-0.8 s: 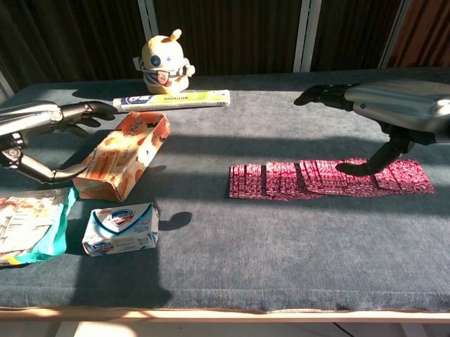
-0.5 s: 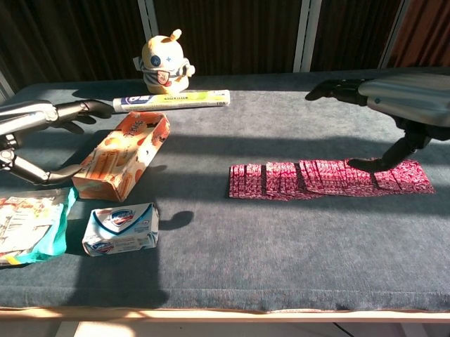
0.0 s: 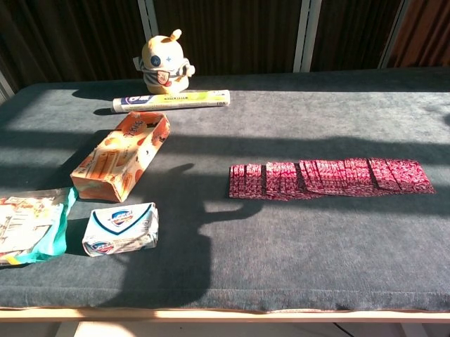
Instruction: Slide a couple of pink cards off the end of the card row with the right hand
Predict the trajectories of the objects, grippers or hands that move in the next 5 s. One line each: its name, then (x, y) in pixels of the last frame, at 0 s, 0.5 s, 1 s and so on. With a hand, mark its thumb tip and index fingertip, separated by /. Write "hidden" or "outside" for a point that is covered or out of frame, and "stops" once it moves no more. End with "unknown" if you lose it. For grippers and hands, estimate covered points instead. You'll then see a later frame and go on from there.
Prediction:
pink patterned playing card: (410, 176) (410, 176) (410, 176) (421, 178) (438, 181) (449, 185) hidden hidden hidden hidden hidden
pink patterned playing card: (406, 176) (406, 176) (406, 176) (409, 176) (412, 176) (412, 176) (412, 176) (412, 176) (415, 168) (437, 154) (437, 154)
right robot hand: outside outside (449, 202)/(413, 167) (449, 210)/(424, 178) (449, 214)/(439, 181) outside outside (449, 200)/(419, 172) (449, 194)/(422, 167) outside outside

